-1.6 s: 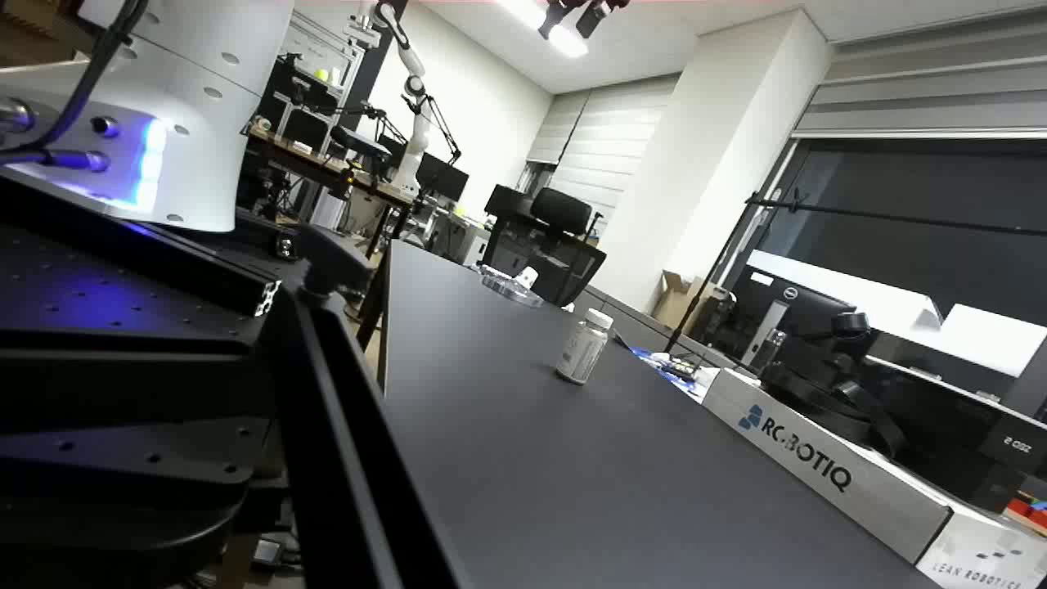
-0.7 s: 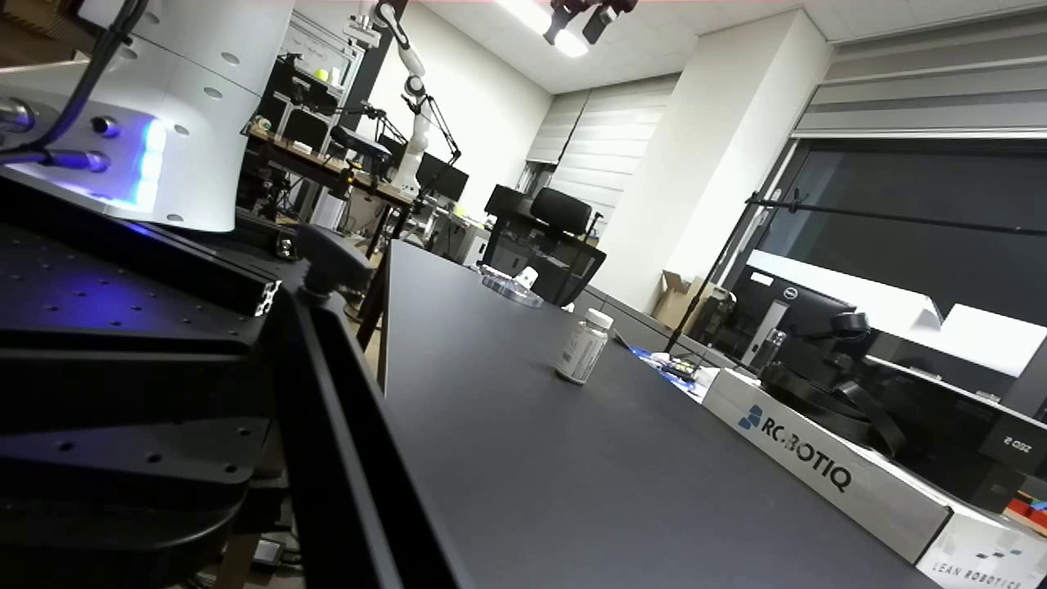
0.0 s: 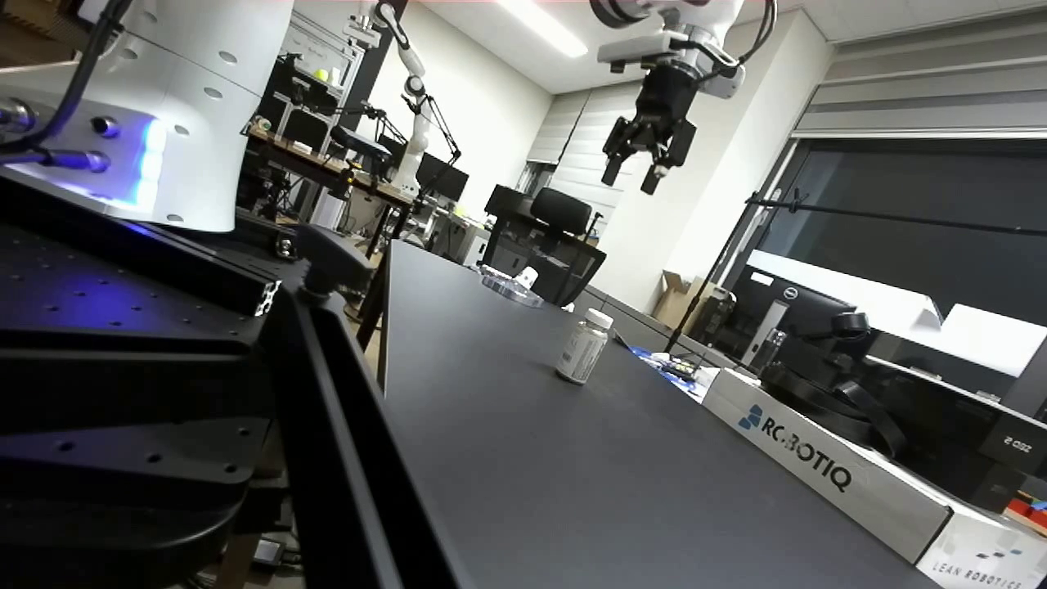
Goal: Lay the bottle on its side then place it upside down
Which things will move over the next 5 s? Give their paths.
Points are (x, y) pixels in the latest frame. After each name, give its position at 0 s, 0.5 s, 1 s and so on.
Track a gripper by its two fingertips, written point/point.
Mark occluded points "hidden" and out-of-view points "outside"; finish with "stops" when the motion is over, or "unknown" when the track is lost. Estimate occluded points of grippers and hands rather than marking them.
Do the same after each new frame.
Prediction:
small white pill bottle: (584, 347) (584, 347) (584, 347) (584, 347) (585, 317) (589, 265) (592, 252) (592, 258) (605, 293) (604, 318) (604, 338)
gripper: (646, 191)/(608, 183) (652, 271)/(622, 261) (622, 318)/(599, 306) (603, 336)/(582, 325) (577, 318)/(566, 311) (603, 230)/(590, 226) (596, 243)/(583, 238) (597, 248)/(588, 240) (611, 289)/(612, 276) (604, 311)/(613, 297) (601, 334)/(612, 321)

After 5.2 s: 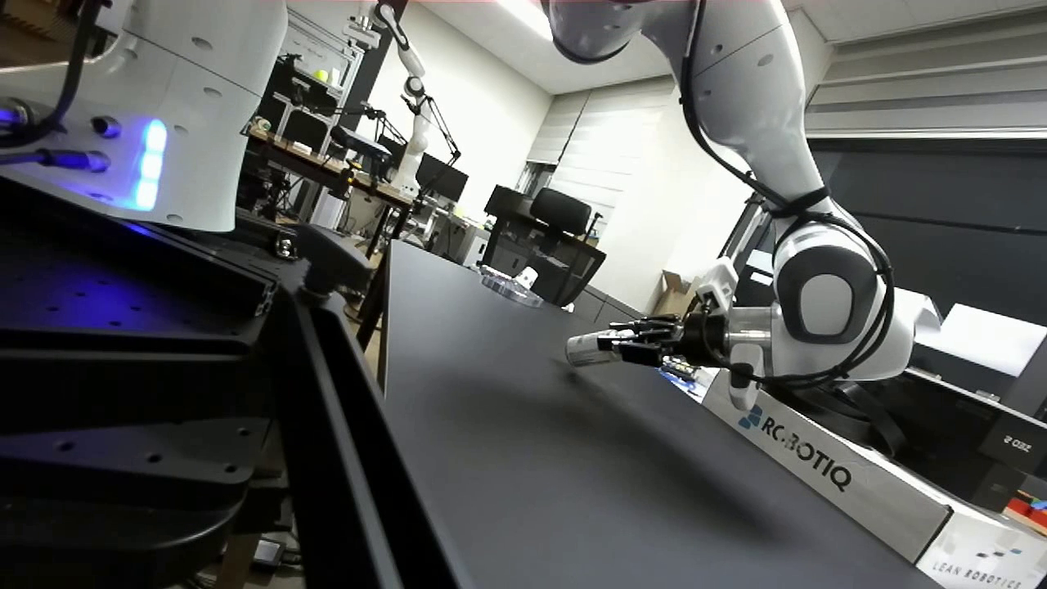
small white pill bottle: (602, 347) (607, 356) (613, 378) stops
gripper: (600, 342)/(611, 330) (606, 353)/(616, 342) (619, 376)/(624, 366) (627, 373)/(628, 360) (681, 323)/(670, 311) (718, 299)/(699, 289) (696, 292)/(678, 283) (693, 291)/(676, 282) (679, 311)/(674, 304) (647, 332)/(647, 329) (635, 347)/(639, 339)

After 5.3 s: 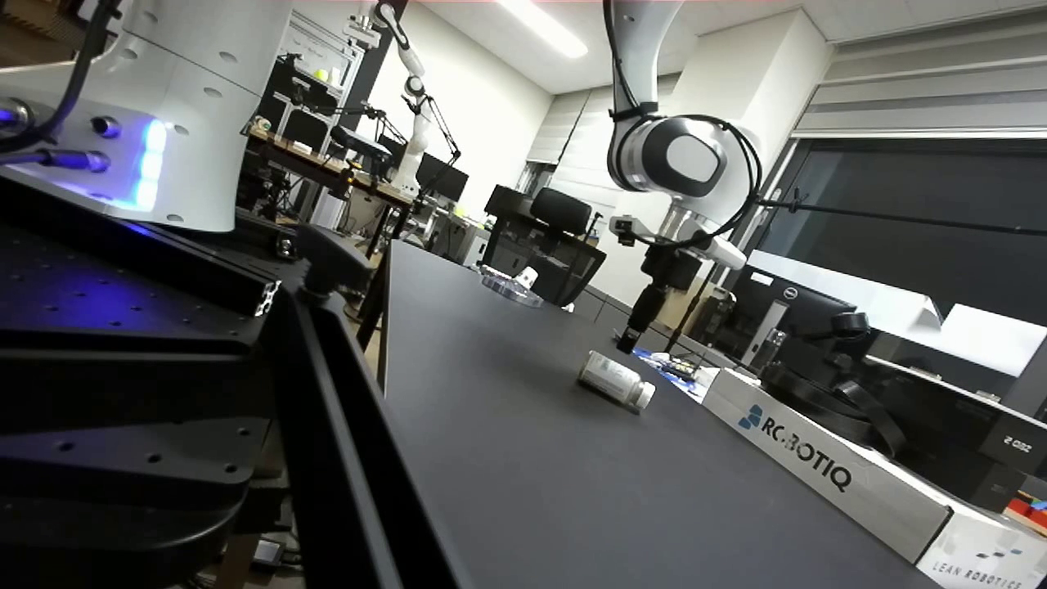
small white pill bottle: (615, 381) (615, 381) (615, 381) (611, 373) (588, 327) (568, 284) (556, 290) (555, 306) (555, 316) stops
gripper: (624, 350)/(629, 341) (616, 359)/(622, 349) (606, 373)/(613, 363) (597, 372)/(600, 365) (578, 319)/(579, 311) (563, 269)/(565, 264) (553, 280)/(558, 276) (551, 296)/(557, 295) (553, 303)/(560, 302) (555, 307)/(562, 307) (558, 308)/(565, 309)

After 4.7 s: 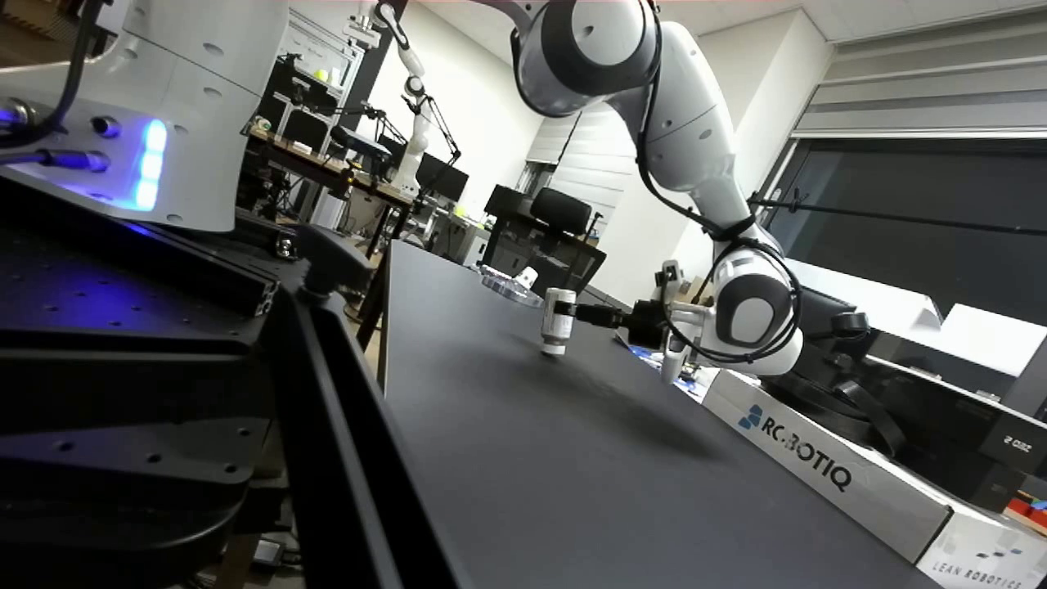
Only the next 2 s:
gripper: (556, 307)/(563, 308) (560, 309)/(567, 310) (566, 309)/(577, 311) (586, 292)/(597, 290) (597, 273)/(605, 269)

